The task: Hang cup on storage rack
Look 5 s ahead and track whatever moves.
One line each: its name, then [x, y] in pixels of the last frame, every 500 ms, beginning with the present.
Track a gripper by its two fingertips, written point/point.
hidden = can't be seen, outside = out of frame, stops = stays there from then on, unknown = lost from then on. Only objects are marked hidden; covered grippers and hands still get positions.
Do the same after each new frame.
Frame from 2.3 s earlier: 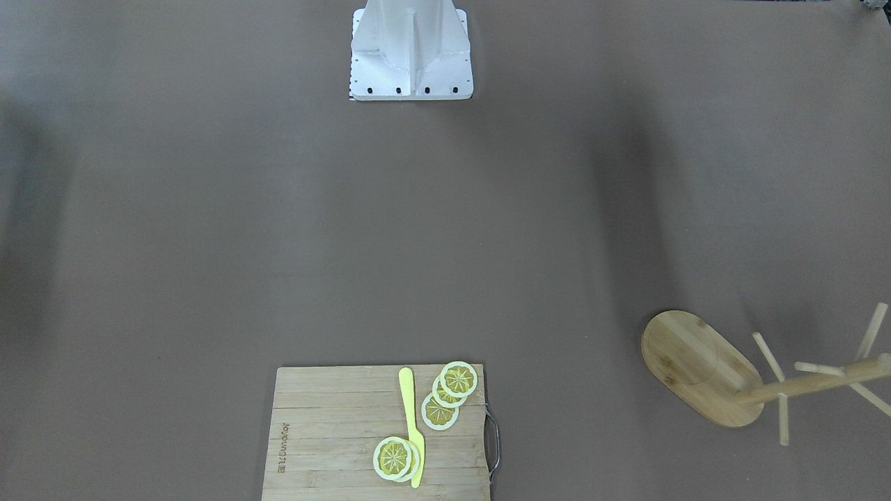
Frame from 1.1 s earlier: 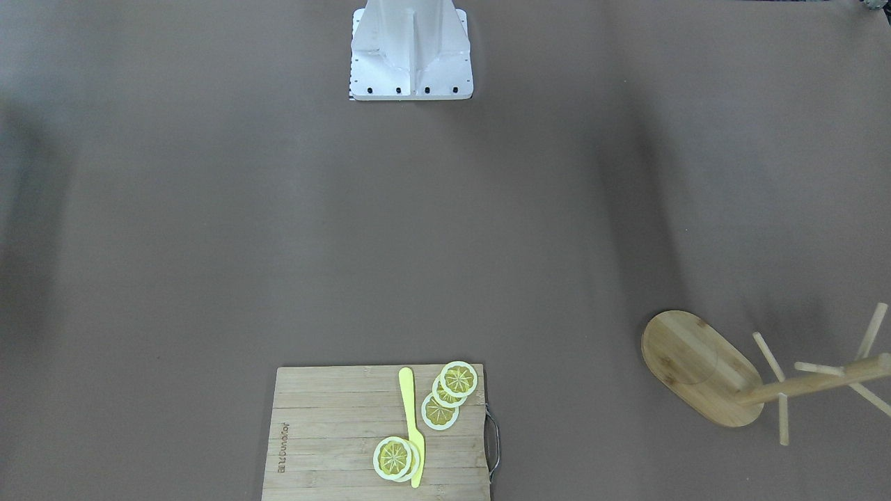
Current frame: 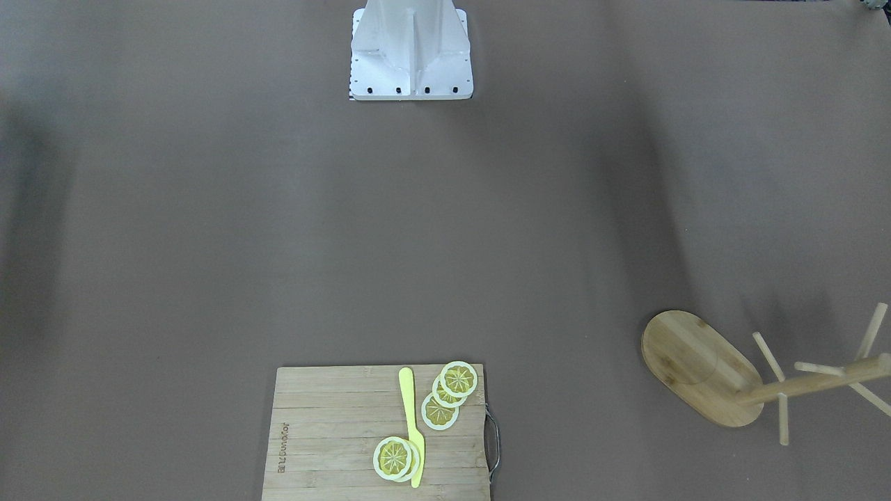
robot's right gripper: outside outside outside outside outside outside outside outside outside outside [104, 302]/[101, 303]

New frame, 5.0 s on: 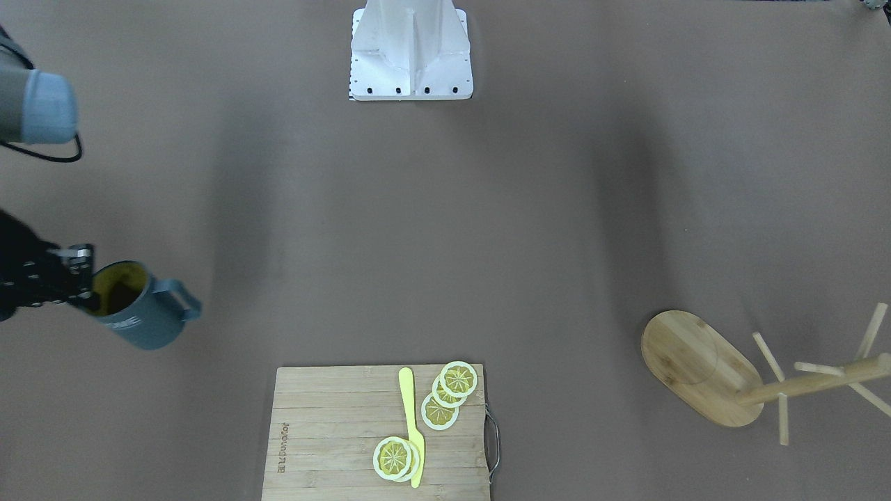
blue mug with yellow interior: [142, 305] [224, 266] [309, 236] [380, 226] [421, 240] [435, 248] stops
robot's left gripper: outside outside outside outside outside outside outside outside [828, 145]/[771, 127] [700, 209]/[647, 176] [612, 281]/[573, 244]
robot's right gripper: [93, 305]/[90, 306] [193, 264]/[190, 265] [279, 233]/[277, 234] [358, 225]/[356, 226] [401, 237]/[399, 238] [413, 245]/[410, 247] [431, 232]/[393, 256] [375, 255]/[318, 284] [265, 302]/[203, 321] [103, 356]/[36, 365] outside

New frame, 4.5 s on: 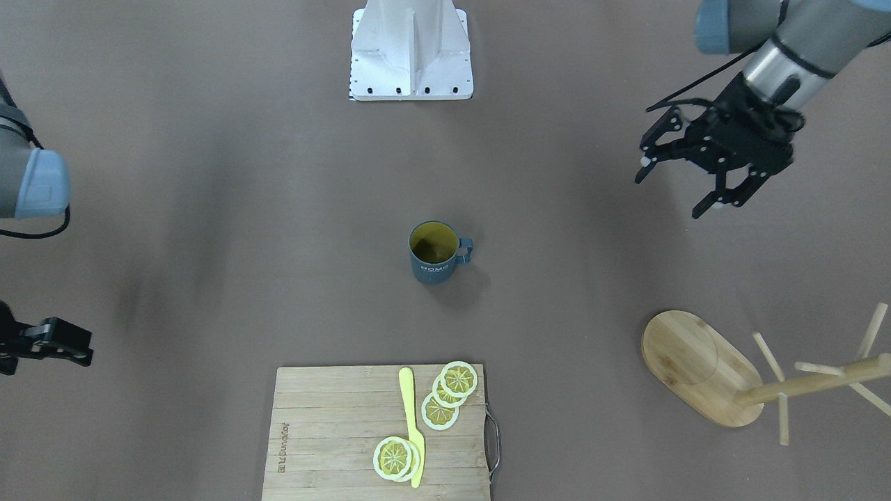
blue mug with yellow interior: [437, 252] [437, 252] [437, 252] [437, 252] [437, 252] [436, 254] [435, 256] [464, 255] [493, 253] [528, 256] [589, 278]
robot's left gripper: [688, 217]/[636, 184] [606, 285]/[568, 247] [542, 274]/[513, 231] [509, 264]/[483, 221] [479, 263]/[455, 222] [477, 266]/[454, 228] [468, 264]/[455, 242] [458, 252]/[453, 243] [468, 238]/[460, 229] [566, 238]/[557, 231] [673, 255]/[664, 251]
robot's right gripper: [89, 359]/[21, 366] outside outside outside outside outside outside outside outside outside outside

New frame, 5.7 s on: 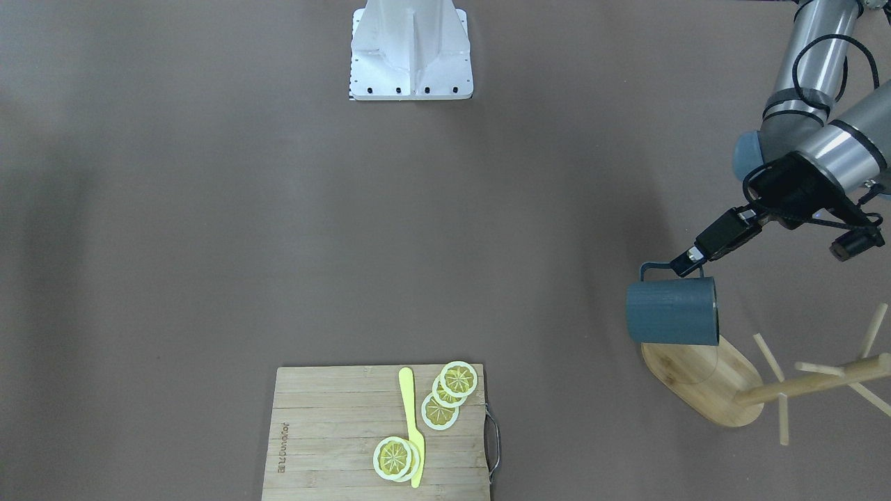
blue mug with yellow interior: [672, 308] [678, 293] [683, 278] [704, 298] [730, 331] [756, 364] [765, 372] [780, 374] [797, 375] [806, 377] [805, 381]
robot's left gripper: [675, 272]/[672, 271] [696, 252]/[700, 251] [678, 240]/[686, 237] [673, 253]/[683, 251] [690, 293]/[702, 292] [719, 323]/[731, 322] [730, 330]/[743, 330] [742, 332]/[757, 334] [769, 330]/[786, 332] [772, 333]/[790, 335] [779, 336]/[797, 338]

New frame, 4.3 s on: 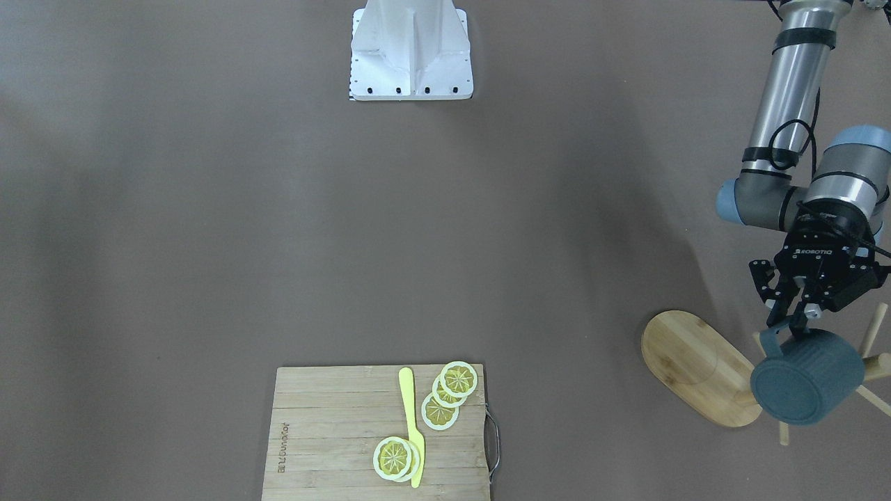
blue mug with yellow interior: [806, 376] [805, 379] [803, 380] [797, 376] [791, 371] stops
robot's left gripper: [772, 331]/[789, 333] [776, 334]/[794, 337] [779, 337]/[801, 340] [757, 325]/[833, 335] [764, 295]/[850, 303] [785, 239]/[874, 241] [882, 171]/outside outside outside outside outside

